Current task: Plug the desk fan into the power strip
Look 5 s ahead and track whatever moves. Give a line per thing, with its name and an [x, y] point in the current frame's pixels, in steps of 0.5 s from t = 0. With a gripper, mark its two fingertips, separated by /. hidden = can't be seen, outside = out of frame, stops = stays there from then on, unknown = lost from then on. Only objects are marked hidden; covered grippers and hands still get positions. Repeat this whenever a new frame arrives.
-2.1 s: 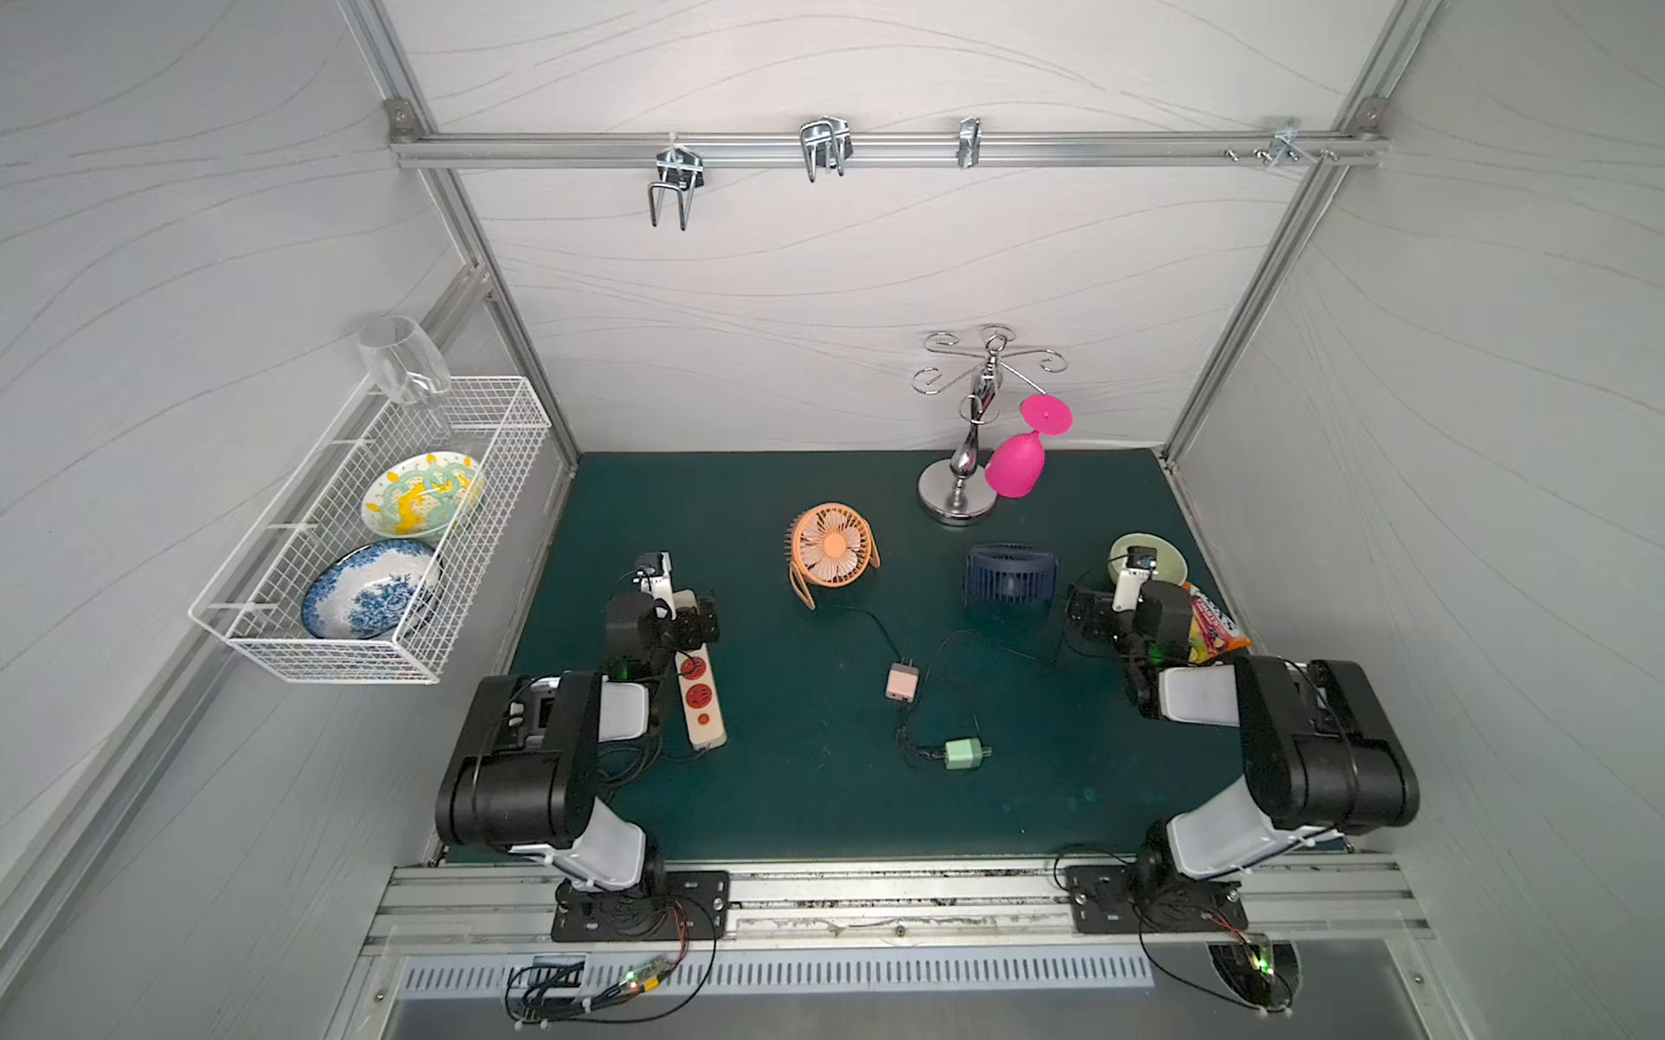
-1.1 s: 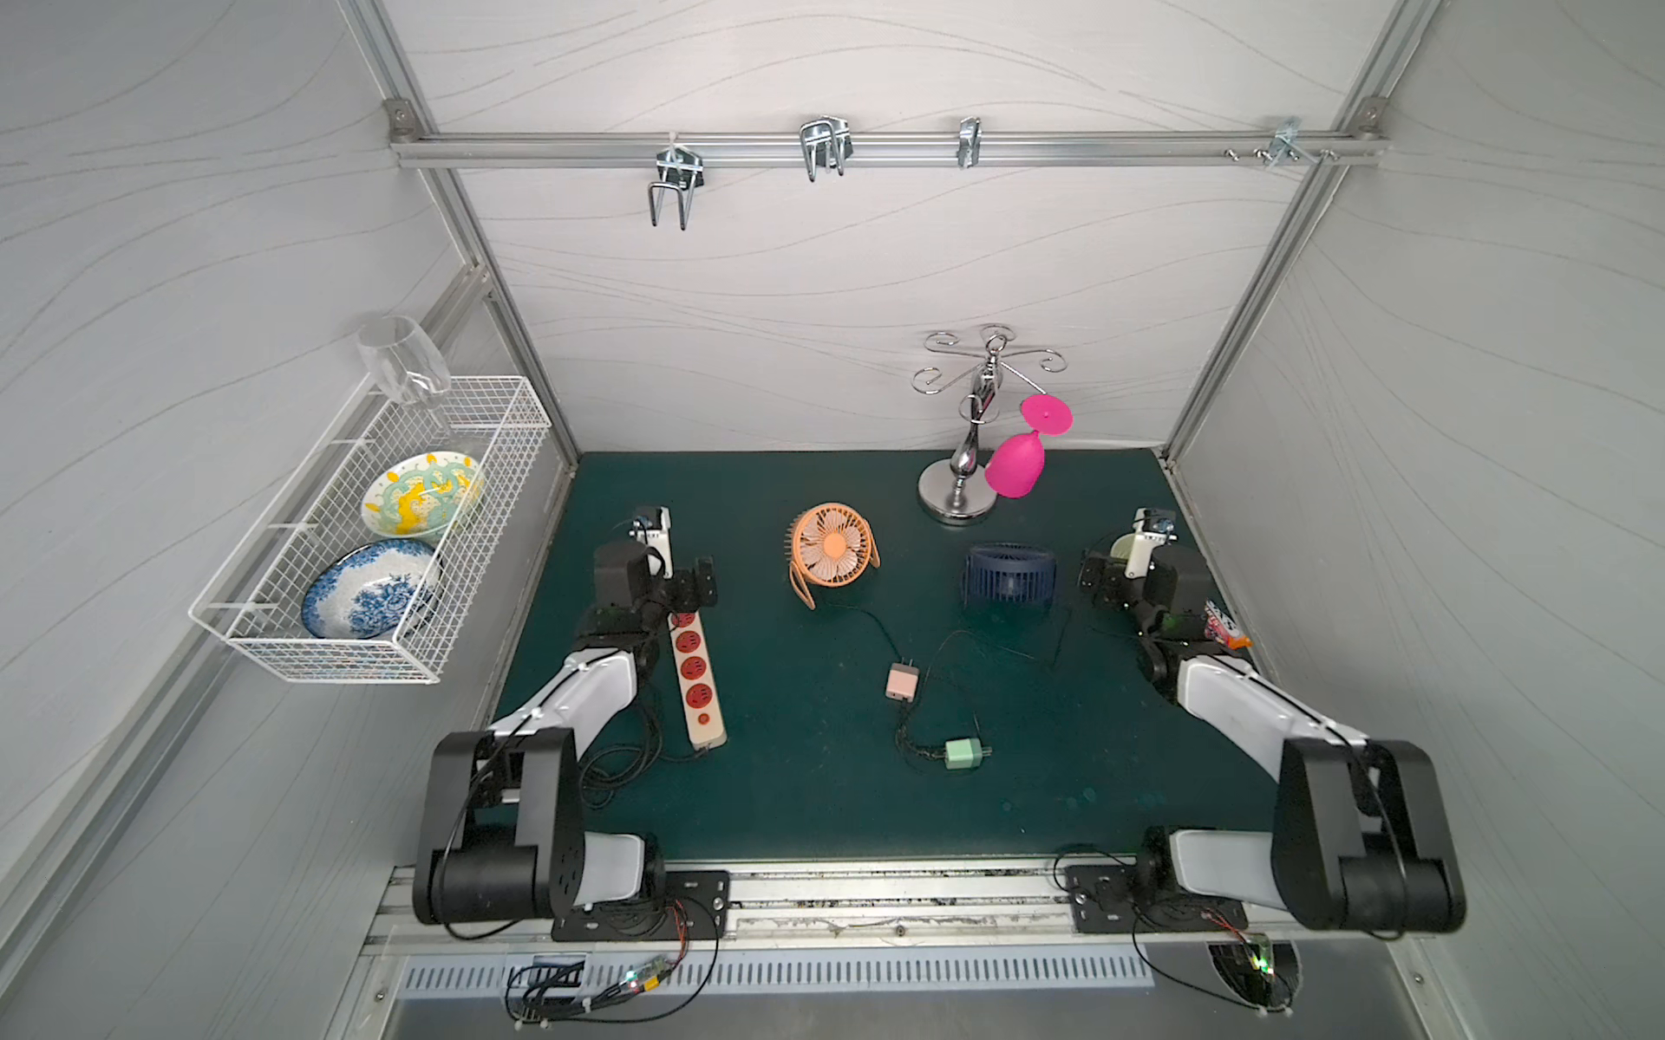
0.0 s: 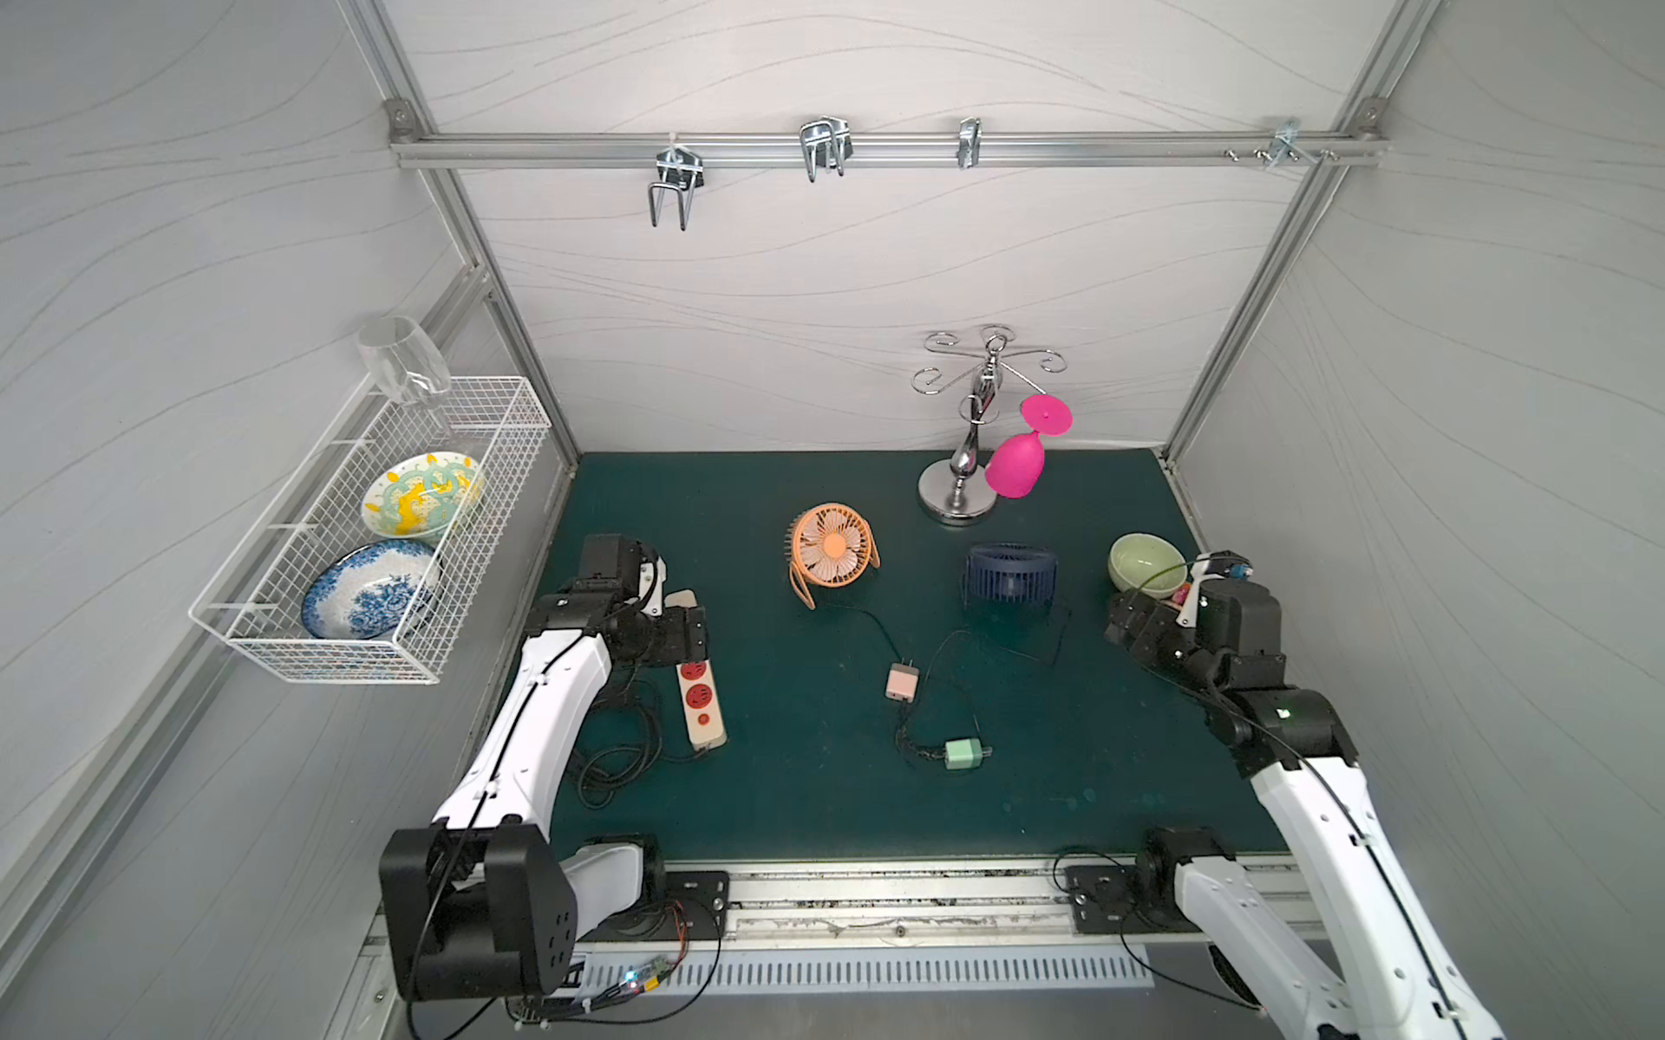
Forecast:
cream power strip with red sockets: [695, 668] [695, 668] [695, 668] [697, 668] [745, 677] [783, 683] [793, 657] [778, 670] stops
orange desk fan: [832, 549] [832, 549] [832, 549] [832, 549] [832, 549] [835, 542] [843, 520] stops
left gripper: [705, 655]/[702, 611] [713, 658]/[710, 621] [708, 658]/[721, 629] [682, 663]/[715, 653] [728, 670]/[764, 667] [768, 671]/[805, 673] [777, 643]/[817, 643] [763, 657]/[803, 657] [771, 654]/[805, 645] [797, 640]/[813, 608] [773, 649]/[785, 605]
right gripper: [1106, 637]/[1116, 595] [1100, 647]/[1113, 603] [1098, 647]/[1111, 603] [1093, 647]/[1108, 606] [1088, 650]/[1103, 606] [1089, 650]/[1103, 606] [1087, 651]/[1102, 606] [1083, 654]/[1097, 608] [1063, 663]/[1069, 620] [1022, 682]/[1011, 641] [974, 701]/[959, 662]

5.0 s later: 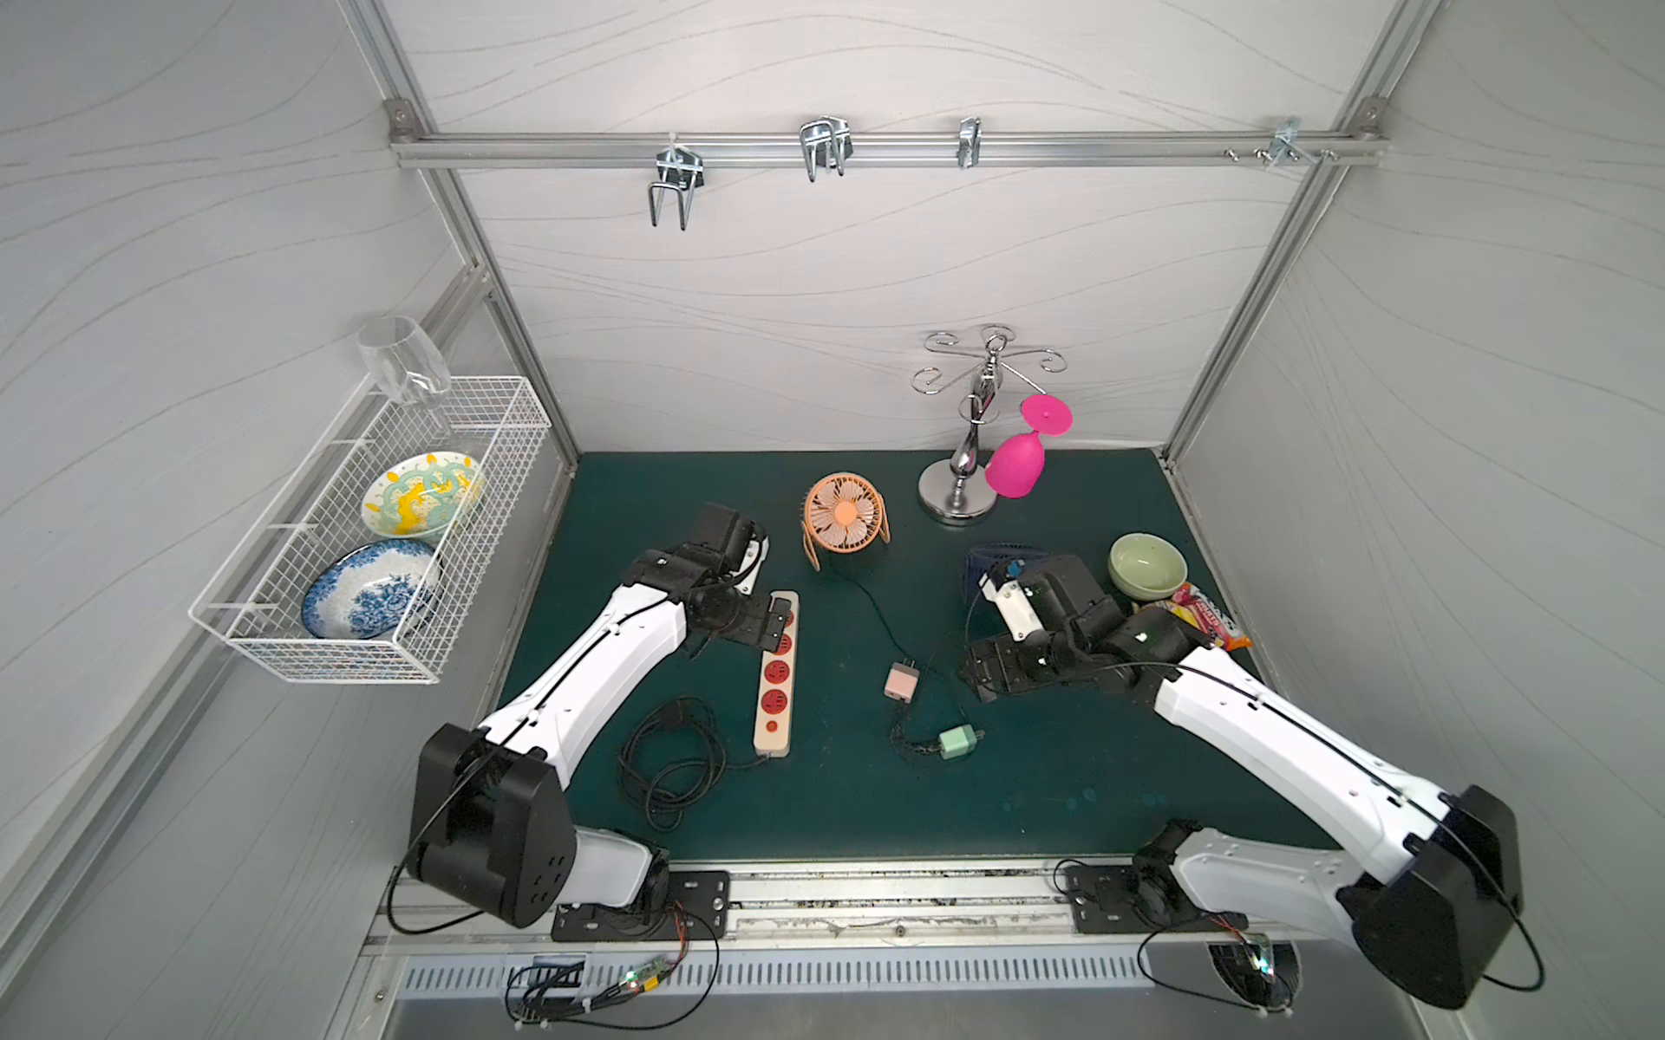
pink plug adapter: [900, 681] hidden hidden hidden hidden [856, 694] stops
left gripper: [775, 650]/[788, 606] [752, 642]/[759, 594] [737, 636]/[744, 586] stops
right gripper: [976, 699]/[960, 660] [945, 712]/[927, 675] [901, 710]/[885, 678] [869, 706]/[853, 679] [860, 722]/[842, 694] [910, 722]/[893, 694] [962, 754]/[938, 731] [993, 773]/[967, 750] stops

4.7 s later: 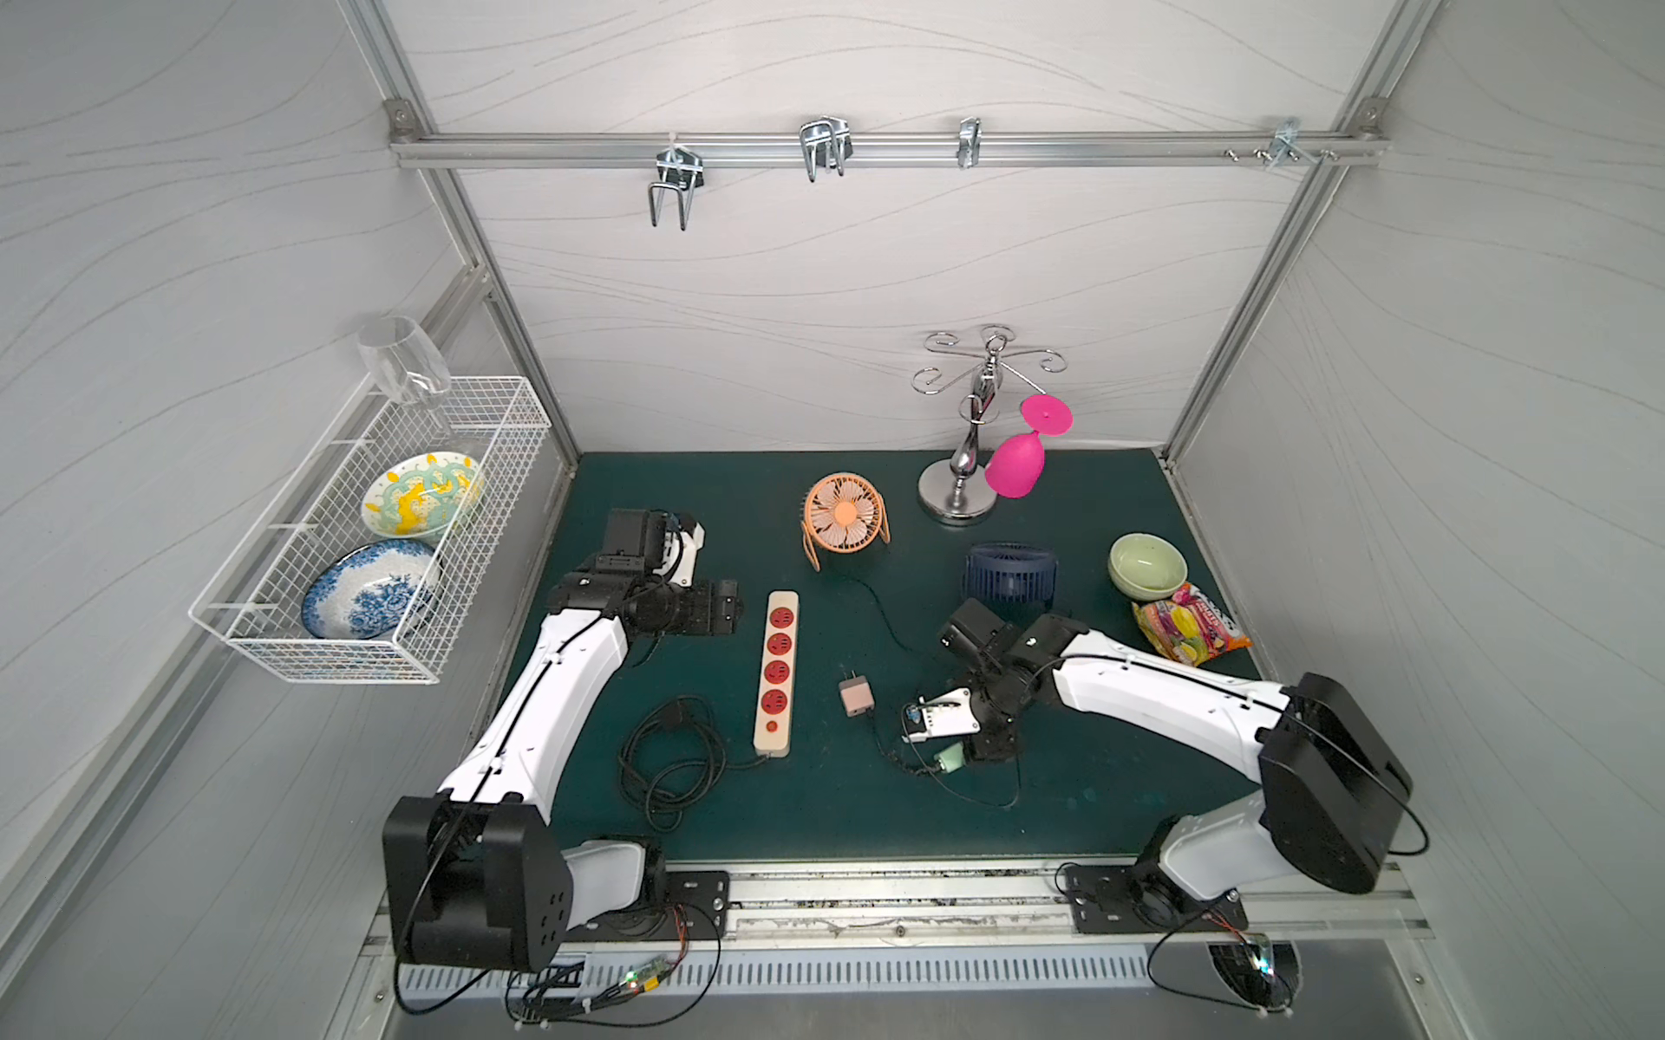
green plug adapter: [952, 757] [952, 759] [944, 720] [928, 684] [904, 659] [893, 662] [892, 661] [895, 660] [897, 658] [870, 660] [839, 637]
left gripper: [736, 632]/[741, 585] [736, 632]/[741, 585] [741, 623]/[757, 580] [770, 637]/[786, 605] [821, 673]/[830, 650] [849, 691]/[866, 647] [869, 690]/[894, 651] [883, 677]/[902, 652] [887, 674]/[905, 653] [858, 673]/[879, 653] [824, 650]/[849, 631]
right gripper: [989, 762]/[960, 746] [983, 777]/[960, 751] [968, 737]/[951, 712] [946, 702]/[937, 676] [917, 679]/[917, 651] [906, 681]/[906, 653] [905, 678]/[905, 651] [908, 674]/[908, 648] [912, 671]/[912, 643] [946, 653]/[944, 632] [1011, 604]/[1010, 577]

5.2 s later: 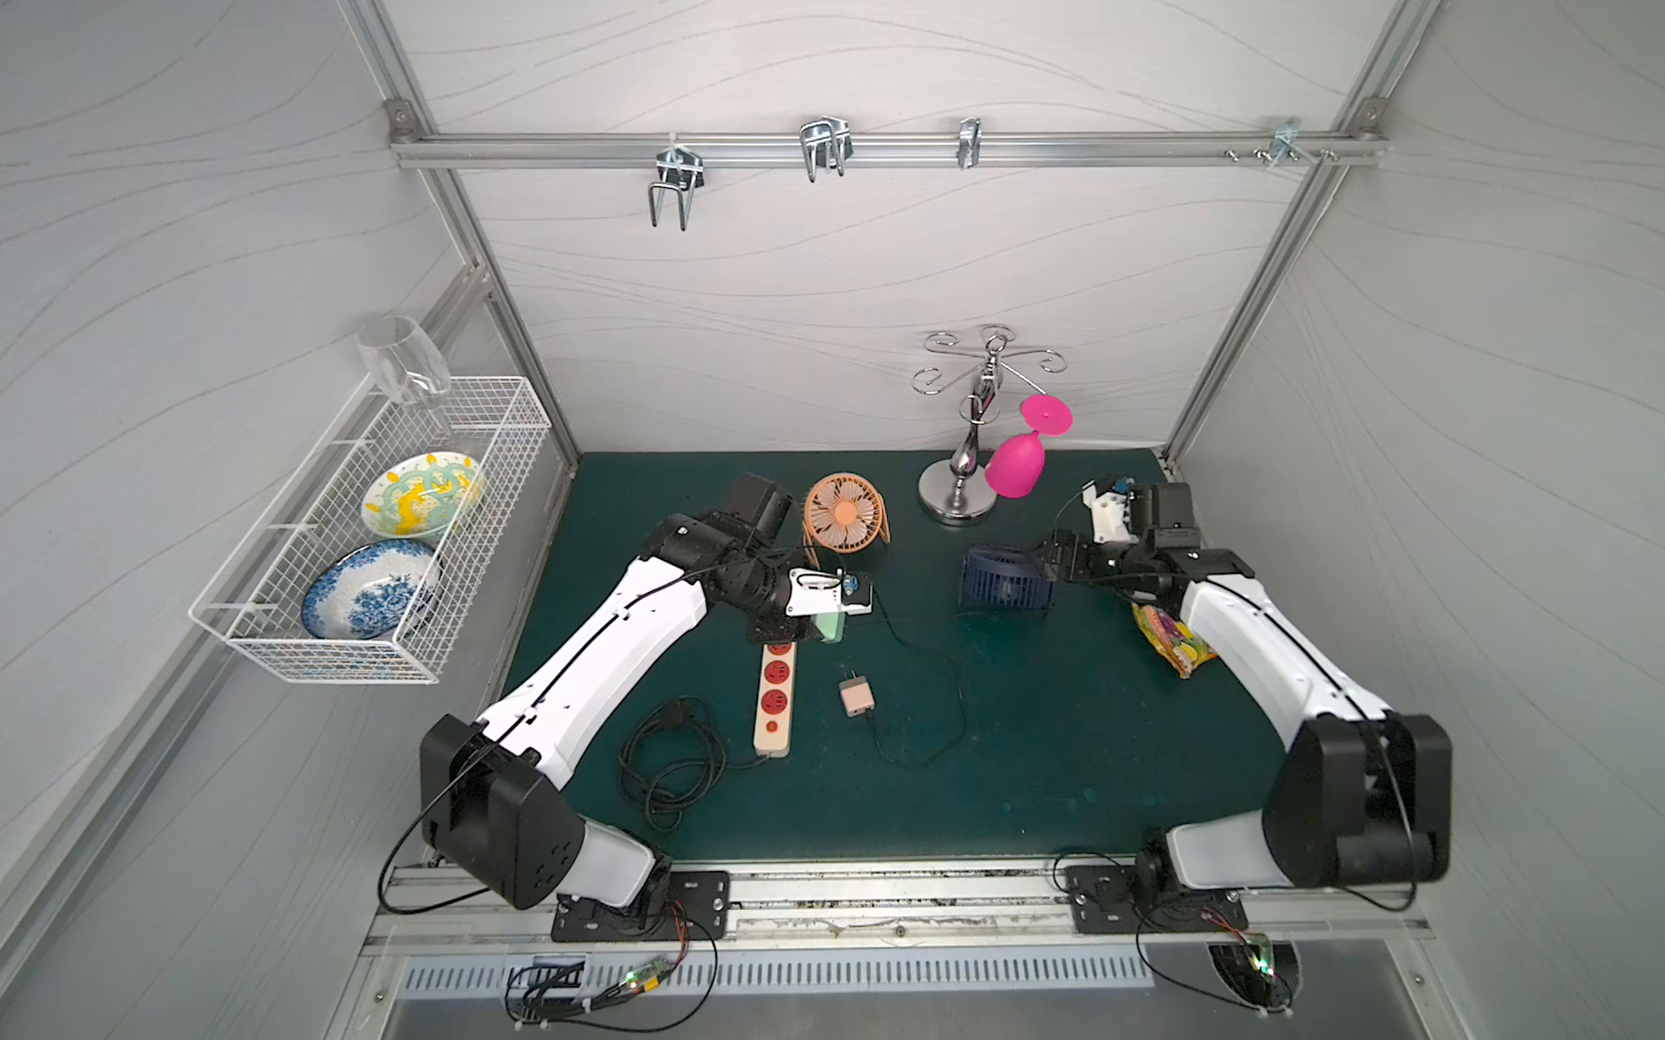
dark blue desk fan: [1004, 582] [1002, 585] [973, 601] stops
green plug adapter: [827, 621] [804, 580] [783, 582] [778, 592] [780, 602] stops
left gripper: [812, 634]/[838, 616] [788, 598]/[812, 580] [768, 594]/[794, 582] [763, 593]/[790, 592] [764, 600]/[794, 602] stops
right gripper: [1043, 577]/[1043, 543] [1030, 575]/[1030, 546] [1028, 591]/[1026, 563] [1070, 608]/[1063, 572] [1071, 647]/[1060, 606] [1072, 663]/[1059, 619] stops

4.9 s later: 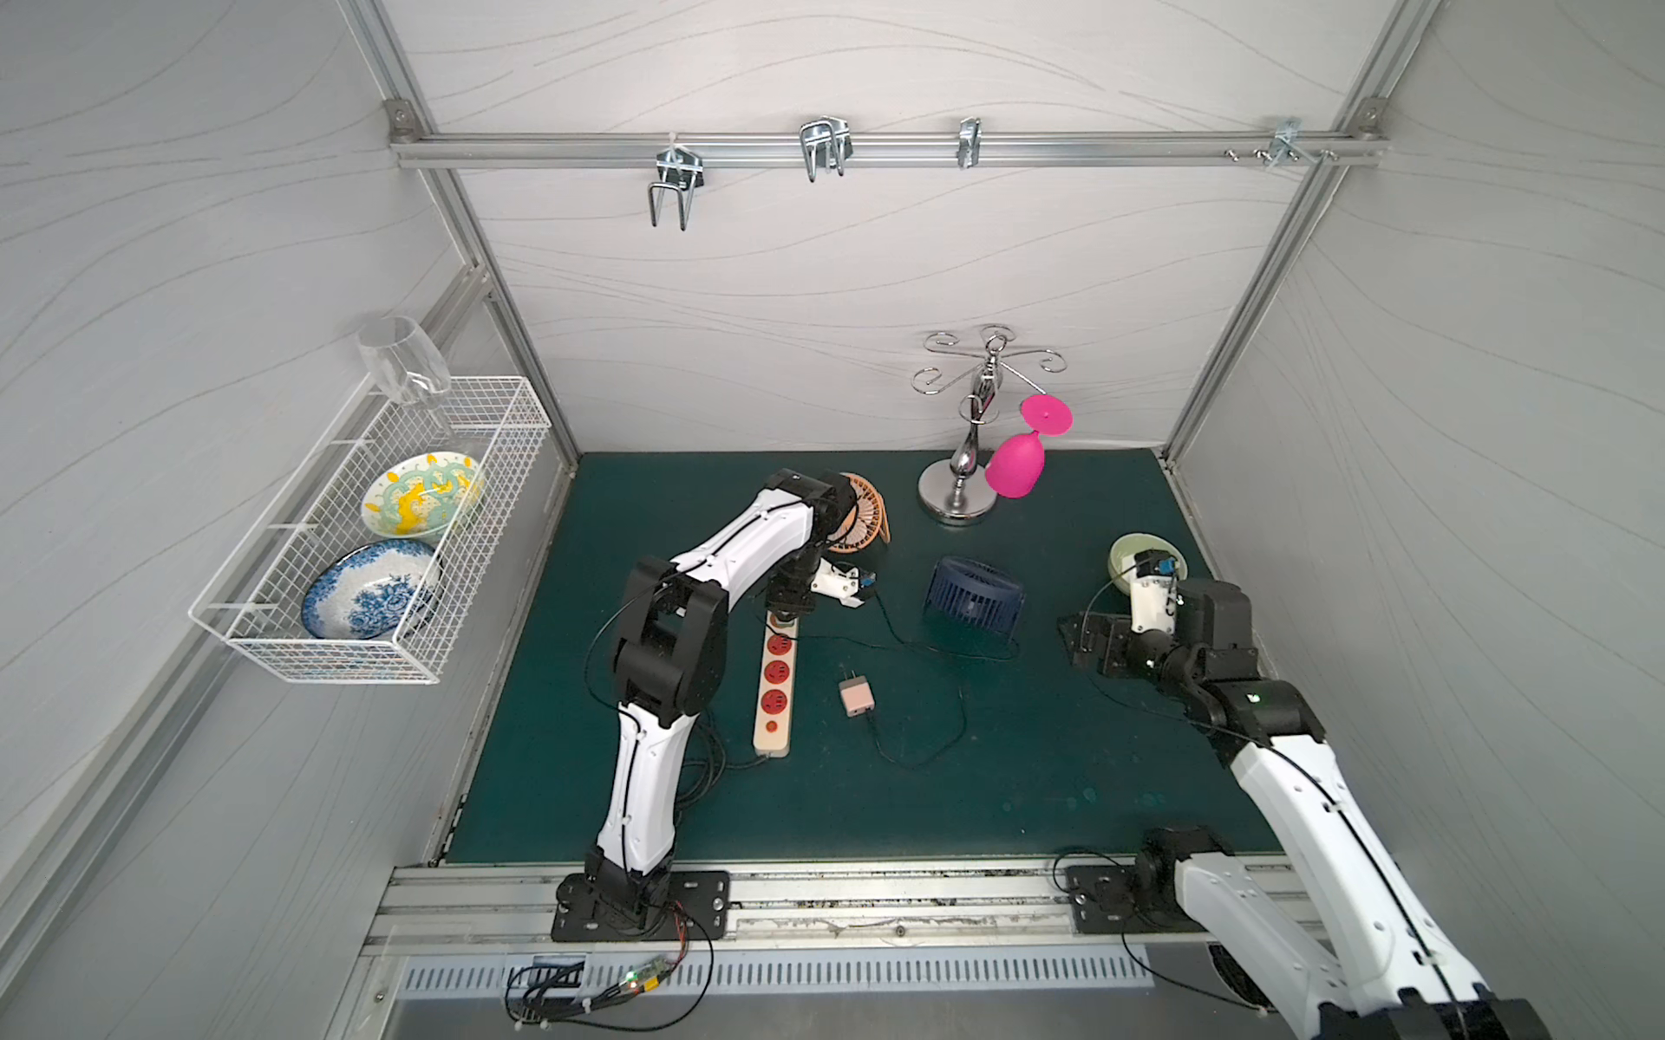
left gripper: [767, 611]/[799, 614] [770, 611]/[799, 614] [772, 613]/[804, 616] [784, 623]/[820, 628] [787, 609]/[832, 606] [768, 611]/[809, 586] [741, 616]/[770, 576] [720, 613]/[740, 566] stops
right gripper: [1072, 663]/[1059, 619] [1073, 663]/[1060, 619] [1079, 661]/[1068, 617] [1087, 651]/[1088, 607] [1076, 642]/[1078, 598] [1016, 641]/[1016, 594] [930, 650]/[926, 605] [855, 661]/[843, 623] [830, 672]/[828, 642] [830, 681]/[863, 667] [838, 682]/[879, 674]

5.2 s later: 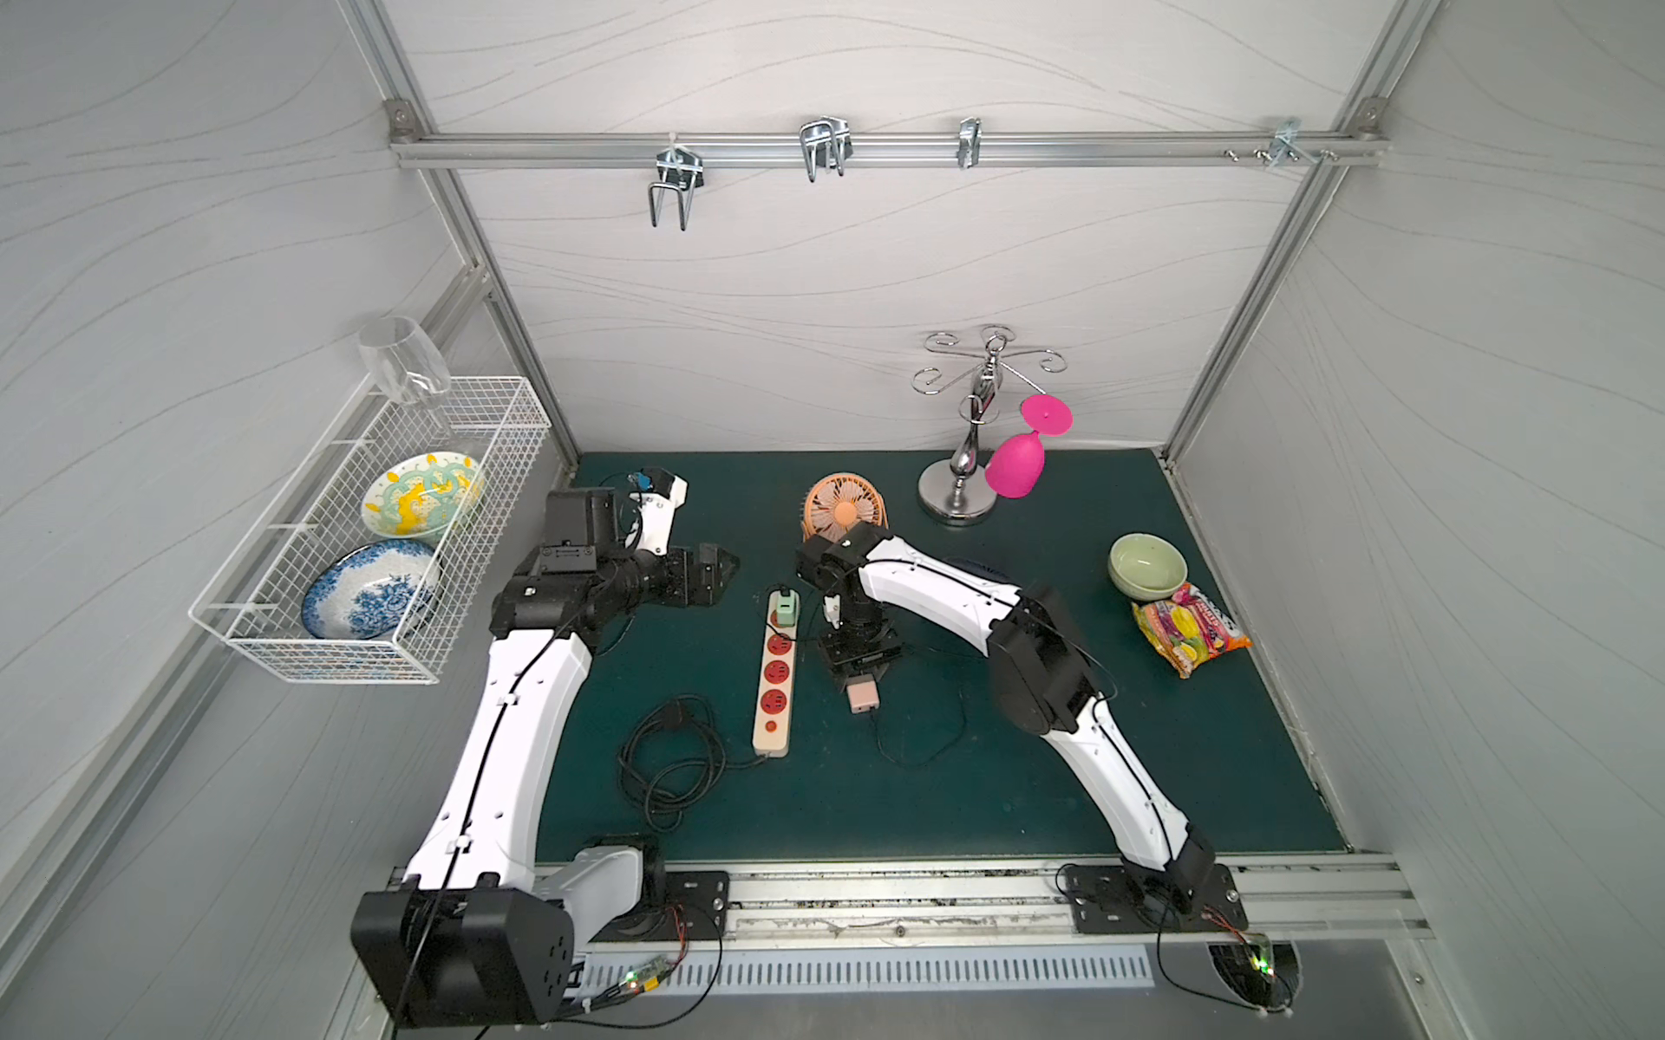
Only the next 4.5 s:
pink plug adapter: [861, 692] [858, 694] [869, 692] [884, 624] [868, 590] [856, 582] [844, 580] [850, 577] stops
left gripper: [715, 603]/[736, 556] [715, 603]/[736, 556] [715, 603]/[736, 559] [723, 609]/[751, 565] [746, 629]/[786, 592] [774, 641]/[812, 615] [806, 627]/[834, 599] [832, 610]/[848, 572] [850, 597]/[857, 563] [856, 593]/[858, 562]
right gripper: [843, 681]/[882, 673] [843, 684]/[874, 676] [853, 681]/[884, 676] [877, 616]/[895, 608] [884, 597]/[873, 573] [875, 596]/[870, 569] [861, 597]/[860, 567] [864, 595]/[864, 563] stops

